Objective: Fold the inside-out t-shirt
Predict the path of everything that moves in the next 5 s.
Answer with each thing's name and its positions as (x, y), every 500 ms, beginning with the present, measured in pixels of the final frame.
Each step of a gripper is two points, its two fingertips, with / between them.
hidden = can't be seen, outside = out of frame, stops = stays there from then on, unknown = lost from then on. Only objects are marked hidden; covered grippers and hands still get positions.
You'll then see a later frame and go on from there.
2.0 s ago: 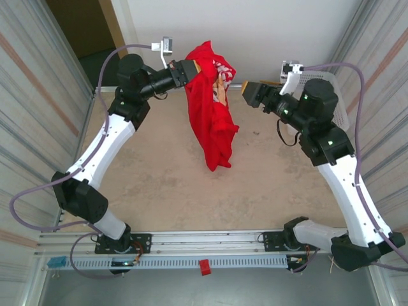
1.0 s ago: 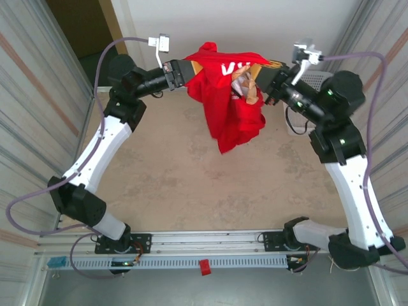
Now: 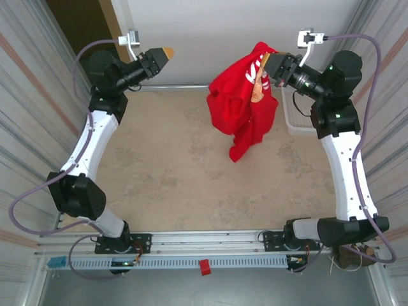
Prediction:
red t-shirt: (245, 99) (245, 115) (233, 108) (233, 117) (230, 126) (226, 132) (223, 139) (221, 145) (222, 147) (223, 149) (224, 151)
robot's left gripper: (171, 55)/(173, 53) (200, 102)/(206, 103) (202, 97)/(213, 105) (217, 103)/(217, 103) (210, 95)/(210, 95) (212, 103)/(212, 103) (212, 105)/(212, 105) (212, 105)/(212, 105) (186, 102)/(191, 99) (202, 122)/(214, 129) (211, 117)/(218, 123)
robot's right gripper: (263, 54)/(263, 54) (257, 59)/(257, 59) (249, 62)/(249, 62) (245, 68)/(245, 68) (249, 90)/(258, 96) (222, 114)/(234, 111) (224, 114)/(232, 113) (219, 113)/(226, 111) (229, 108)/(229, 108) (226, 110)/(226, 110) (222, 115)/(222, 115)

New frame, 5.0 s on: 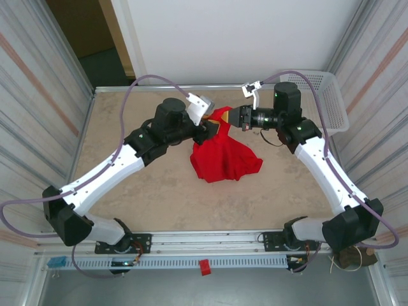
red t-shirt: (224, 151) (223, 151) (223, 151) (223, 149) (223, 147) (223, 145) (225, 143) (226, 143) (225, 140) (221, 140) (216, 140)
robot's left gripper: (211, 117)/(218, 123) (204, 114)/(212, 121) (209, 117)/(215, 123) (209, 116)/(209, 116) (209, 120)/(209, 120) (206, 119)/(208, 119) (189, 117)/(197, 117) (205, 122)/(214, 125) (203, 80)/(203, 80) (205, 90)/(205, 90) (204, 93)/(204, 93)
robot's right gripper: (222, 115)/(222, 115) (225, 113)/(225, 113) (225, 113)/(225, 113) (230, 109)/(237, 110) (222, 120)/(230, 118) (218, 121)/(218, 121) (235, 110)/(235, 110) (233, 112)/(233, 112) (252, 97)/(252, 97) (245, 107)/(253, 106) (233, 112)/(243, 110)

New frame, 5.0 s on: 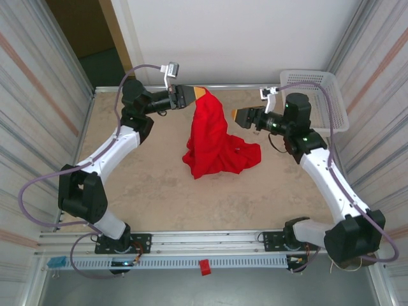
red t-shirt: (216, 140) (222, 136) (228, 132) (229, 150) (231, 131) (235, 129) (195, 93) (197, 131) (209, 158) (212, 162) (212, 163)
robot's left gripper: (204, 93)/(204, 93) (204, 98)/(204, 98) (195, 123)/(198, 124) (205, 129)/(214, 133) (188, 154)/(203, 154) (206, 136)/(206, 136) (173, 61)/(173, 61) (190, 85)/(190, 85) (215, 137)/(225, 138) (223, 157)/(235, 165) (226, 156)/(230, 159)
robot's right gripper: (233, 112)/(242, 110) (221, 113)/(221, 113) (241, 95)/(241, 95) (240, 120)/(240, 120) (249, 89)/(249, 89) (255, 87)/(255, 87) (263, 74)/(263, 74) (249, 90)/(253, 92) (254, 121)/(266, 125) (260, 149)/(274, 155) (262, 148)/(274, 155)

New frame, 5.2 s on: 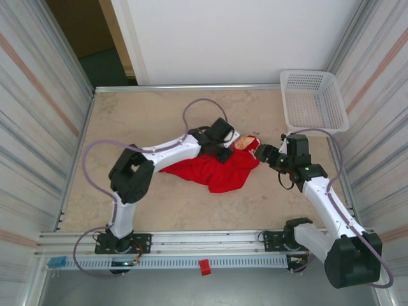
red t-shirt: (212, 163) (210, 154) (210, 156) (210, 155) (210, 155) (210, 156) (210, 157) (210, 157) (210, 149) (208, 147) (207, 150)
robot's left gripper: (227, 153)/(227, 154) (224, 128)/(224, 128) (224, 133)/(224, 133) (222, 132)/(223, 132) (222, 132)/(222, 132) (197, 120)/(202, 119) (202, 132)/(211, 135) (202, 142)/(217, 145) (209, 125)/(209, 125) (212, 123)/(212, 123) (213, 127)/(213, 127)
robot's right gripper: (257, 151)/(269, 158) (236, 148)/(250, 149) (224, 143)/(239, 142) (225, 144)/(239, 143) (228, 137)/(228, 137) (227, 136)/(227, 136) (225, 137)/(225, 137) (226, 136)/(226, 136) (233, 133)/(233, 133) (239, 129)/(249, 131) (217, 133)/(231, 128)

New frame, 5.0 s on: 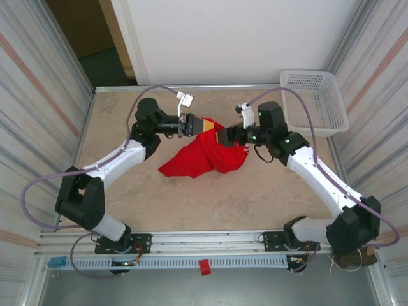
robot's left gripper: (213, 127)/(213, 127) (215, 128)/(215, 128) (197, 122)/(197, 122) (193, 130)/(200, 130) (206, 131)/(213, 134) (218, 129)/(221, 130) (221, 115)/(221, 115) (219, 92)/(219, 92) (220, 98)/(220, 98) (214, 97)/(218, 94) (201, 122)/(209, 121)
robot's right gripper: (217, 134)/(230, 128) (217, 134)/(224, 132) (221, 129)/(221, 129) (224, 130)/(224, 130) (225, 130)/(225, 130) (225, 129)/(225, 129) (226, 129)/(230, 129) (232, 130)/(239, 129) (219, 123)/(227, 121) (228, 117)/(228, 117) (233, 120)/(233, 120)

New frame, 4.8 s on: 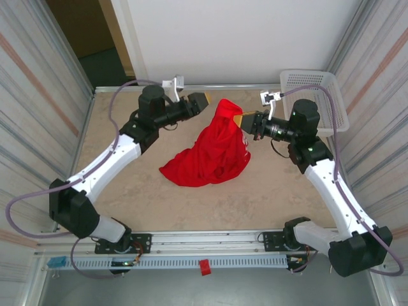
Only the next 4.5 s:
robot's left gripper: (204, 103)/(211, 100) (209, 125)/(217, 128) (220, 113)/(224, 115) (217, 96)/(217, 96) (214, 96)/(214, 96) (208, 102)/(208, 102) (185, 109)/(189, 106) (191, 119)/(199, 120) (211, 116)/(216, 117) (221, 117)/(221, 117)
robot's right gripper: (235, 117)/(235, 117) (232, 121)/(232, 121) (232, 121)/(232, 121) (230, 116)/(235, 117) (231, 119)/(240, 117) (223, 126)/(223, 126) stops

